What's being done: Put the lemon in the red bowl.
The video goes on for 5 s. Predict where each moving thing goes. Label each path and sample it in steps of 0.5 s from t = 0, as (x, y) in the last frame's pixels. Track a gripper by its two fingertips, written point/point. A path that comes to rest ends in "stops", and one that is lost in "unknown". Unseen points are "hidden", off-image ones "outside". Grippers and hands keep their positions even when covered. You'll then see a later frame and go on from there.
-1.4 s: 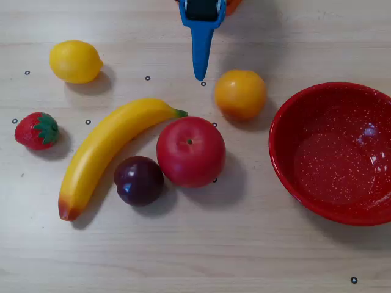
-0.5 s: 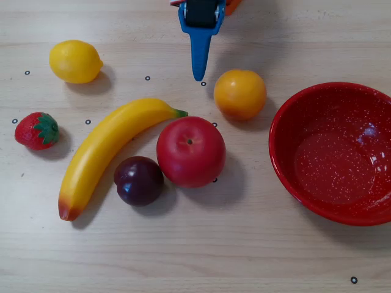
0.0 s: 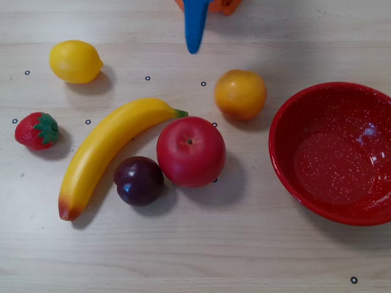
blue gripper: (193, 53)/(194, 50) (149, 43)/(150, 39) (104, 33)/(107, 29) (77, 38)/(83, 23) (60, 53)/(72, 20) (49, 67)/(65, 20) (56, 78)/(73, 31) (55, 82)/(74, 37) (61, 87)/(78, 42) (64, 92)/(80, 45) (66, 97)/(80, 47)

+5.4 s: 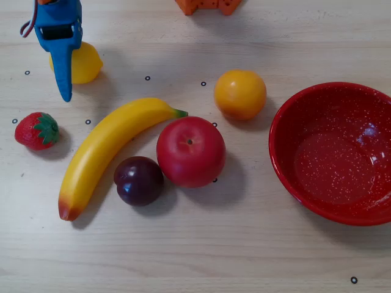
yellow lemon: (76, 62) (76, 62) (76, 62) (76, 62) (75, 59) (77, 47) (73, 26) (143, 24) (229, 52) (293, 91) (328, 127)
blue gripper: (67, 101)/(81, 49) (70, 101)/(81, 49) (71, 101)/(81, 49) (76, 96)/(81, 49) (75, 91)/(80, 46) (76, 78)/(81, 35) (65, 61)/(73, 17) (135, 63)/(140, 17) (234, 88)/(222, 45) (313, 122)/(276, 84) (363, 151)/(307, 115)

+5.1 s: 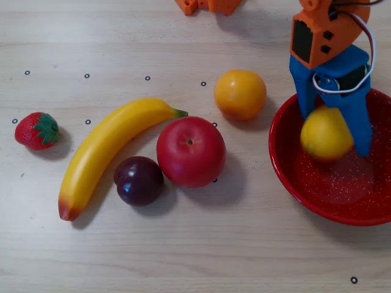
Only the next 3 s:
blue gripper: (364, 155)/(307, 118) (357, 145)/(322, 118) (288, 76)/(285, 71) (198, 56)/(199, 53) (191, 76)/(192, 71) (210, 83)/(210, 78) (210, 81)/(210, 77)

